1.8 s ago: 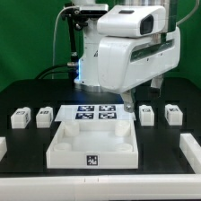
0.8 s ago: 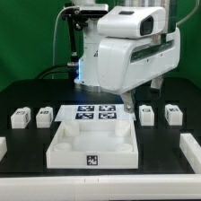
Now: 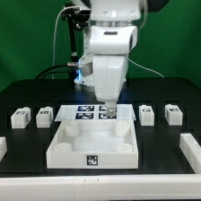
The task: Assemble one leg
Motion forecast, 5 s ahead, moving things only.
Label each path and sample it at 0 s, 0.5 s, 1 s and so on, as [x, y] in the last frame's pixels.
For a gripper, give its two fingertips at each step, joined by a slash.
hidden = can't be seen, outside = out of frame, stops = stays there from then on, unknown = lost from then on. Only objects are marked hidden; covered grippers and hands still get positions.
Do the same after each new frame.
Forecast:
white square tabletop: [94, 144] [94, 144] [94, 144] [95, 146] [95, 146] [118, 149] [139, 156] [147, 158] stops
gripper: [113, 113]/[116, 101] [97, 131]/[98, 118] [92, 134]/[93, 125] [92, 130]/[92, 129] [92, 130]/[92, 129] [110, 134]/[110, 132] [133, 140]/[133, 139] [135, 142]/[135, 141] [135, 147]/[134, 137] [135, 150]/[133, 135] [135, 142]/[134, 128]

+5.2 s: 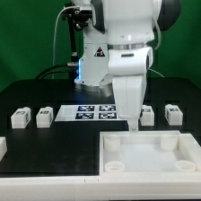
white table leg: [174, 114] [174, 114] [174, 114] [174, 114] [174, 114] [174, 114] [174, 114] [174, 114] [175, 114] [176, 114] [175, 104]
gripper: [136, 127]/[139, 115] [157, 105]/[174, 97] [155, 107]/[183, 101] [166, 108]/[195, 104] [164, 105]/[192, 101] [164, 109]/[191, 106] [166, 110]/[193, 107] [163, 115]/[189, 113] [166, 115]/[186, 113] [170, 115]/[182, 114] [172, 110]/[184, 108]

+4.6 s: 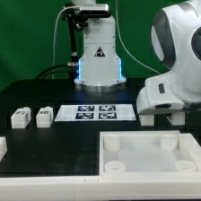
white table leg: [176, 114] [175, 101] [173, 88] [172, 74] [180, 71] [188, 67] [190, 92] [188, 124] [188, 139] [188, 142] [187, 144]
gripper: [170, 115]/[182, 114] [173, 105]/[186, 103] [169, 79]/[184, 75] [163, 73]/[179, 70] [168, 52]/[186, 49] [184, 47]/outside [179, 85]/[197, 83] [180, 121]/[197, 117] [177, 132]/[195, 129] [177, 138]/[194, 135] [177, 138]/[195, 135]

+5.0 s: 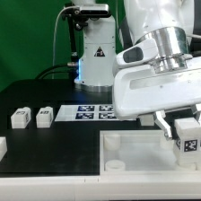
gripper: [177, 138]/[195, 135] [170, 141]/outside [166, 142]/outside [165, 131]/outside [174, 131]/outside [166, 136]/outside [175, 134]/[193, 128] [172, 132]/[191, 130] [185, 127]/outside [187, 125]/outside [181, 123]/outside

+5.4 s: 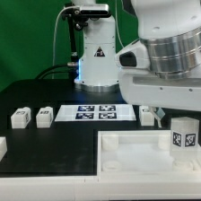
white table leg: [184, 142] [184, 142] [184, 142] [183, 141] [185, 142] [188, 143] [190, 145] [189, 145] stops
gripper: [170, 127]/outside [167, 133]/outside [169, 140]/[199, 129] [174, 136]/[193, 133] [175, 136]/[191, 139] [181, 135]/[188, 143] [176, 132]/[198, 142] [169, 133]/outside [166, 142]/outside [179, 138]/[198, 139] [190, 138]/[199, 144]

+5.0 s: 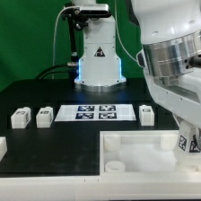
white table leg: [188, 145] [188, 146] [188, 147] [188, 147] [185, 148] [185, 148] [187, 148] [187, 148] [187, 148] [186, 148] [188, 148]
gripper: [190, 138]/[199, 144] [188, 137]/outside [174, 139]/outside [168, 145]/outside [177, 143]/[196, 144] [183, 140]/[191, 147] [178, 138]/[197, 149] [167, 141]/outside [171, 144]/outside [179, 142]/[194, 146] [190, 140]/[196, 148]

